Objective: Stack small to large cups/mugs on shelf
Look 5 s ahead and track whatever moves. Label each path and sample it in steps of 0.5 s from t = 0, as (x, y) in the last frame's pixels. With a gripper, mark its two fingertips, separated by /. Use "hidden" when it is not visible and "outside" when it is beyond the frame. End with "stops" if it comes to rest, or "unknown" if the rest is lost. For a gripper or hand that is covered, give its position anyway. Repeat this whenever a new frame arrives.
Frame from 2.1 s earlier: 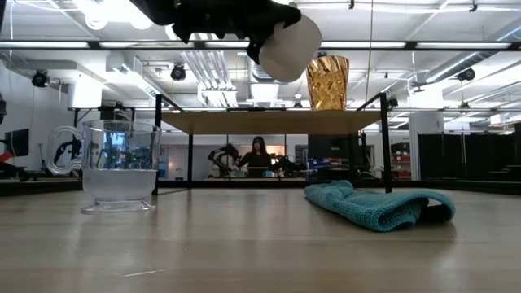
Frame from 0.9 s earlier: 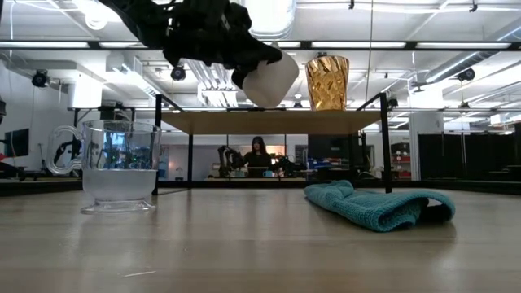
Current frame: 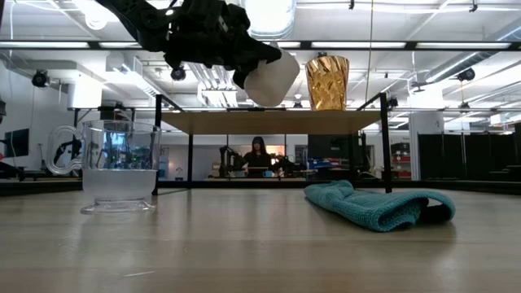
white ceramic mug: (271, 77) (269, 81) (270, 85) (274, 89) stops
robot's left gripper: (277, 52)/(277, 52) (277, 53)/(277, 53) (276, 61)/(276, 61) (286, 67)/(286, 67) (284, 72)/(284, 72) (283, 74)/(283, 74) (283, 79)/(282, 75) (281, 76)/(280, 72) (271, 72)/(270, 68) (266, 76)/(265, 72) (263, 84)/(262, 80)

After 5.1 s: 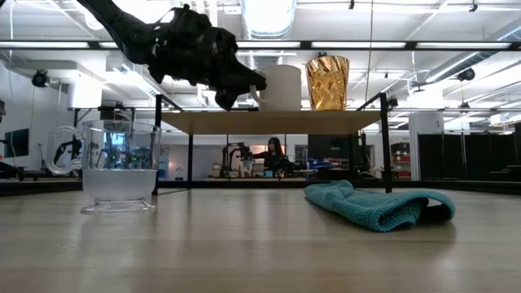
white ceramic mug: (278, 90) (278, 90) (272, 90) (267, 90) stops
robot's left gripper: (263, 84)/(262, 80) (260, 89)/(259, 85) (252, 78)/(252, 74) (241, 81)/(241, 78) (239, 85)/(239, 82) (239, 80)/(239, 77) (241, 79)/(242, 76) (238, 86)/(238, 83) (238, 87)/(238, 84) (243, 78)/(243, 75) (243, 78)/(244, 75)

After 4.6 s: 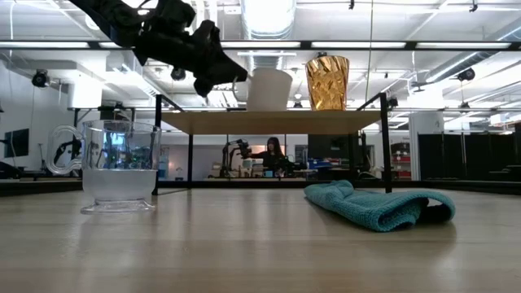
robot's left gripper: (244, 75)/(245, 72) (243, 78)/(244, 75) (236, 46)/(236, 42) (179, 6)/outside (132, 7)/outside (120, 38)/(116, 28) (122, 97)/(119, 91) (122, 124)/(119, 119) (132, 115)/(130, 110) (130, 129)/(127, 125) (129, 137)/(127, 133)

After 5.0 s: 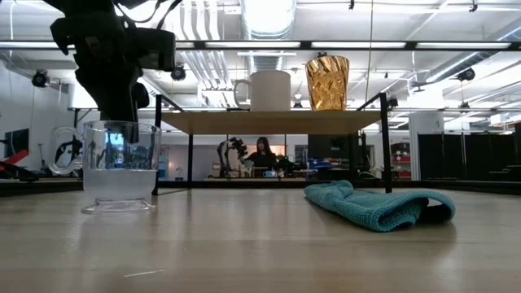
clear glass mug: (114, 165) (106, 163) (121, 49) (172, 49) (182, 66) (195, 78) (199, 81) (199, 83) (199, 85) (199, 86) (199, 91)
robot's left gripper: (129, 137)/(127, 133) (123, 130)/(123, 130) (146, 31)/(146, 31) (186, 32)/(186, 32) (186, 55)/(186, 55) (208, 67)/(208, 67) (202, 74)/(202, 74) (202, 75)/(202, 75) (205, 76)/(205, 76) (205, 77)/(205, 77) (206, 84)/(206, 84)

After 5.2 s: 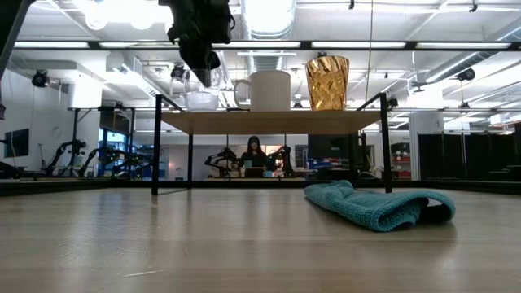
robot's left gripper: (205, 85)/(205, 85) (209, 85)/(209, 85) (212, 85)/(210, 83) (211, 59)/(209, 56) (183, 12)/(184, 6) outside outside outside outside outside outside

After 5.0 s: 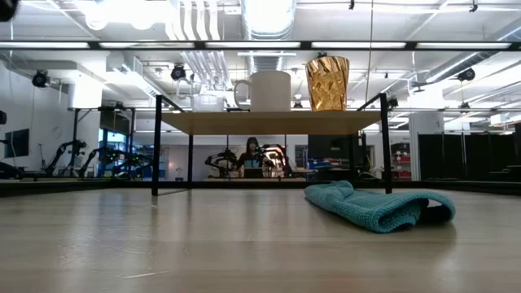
robot's left gripper: outside outside (107, 18)/(103, 8) (116, 20)/(111, 10) (125, 42)/(121, 33) (130, 56)/(127, 47) (132, 67)/(128, 57) (139, 93)/(136, 85) (139, 93)/(136, 85) (138, 90)/(135, 82) (136, 77)/(133, 69)
robot's right gripper: outside outside outside (446, 1)/(440, 6) (423, 17)/(421, 20) (415, 45)/(414, 48) (411, 71)/(409, 74) stops

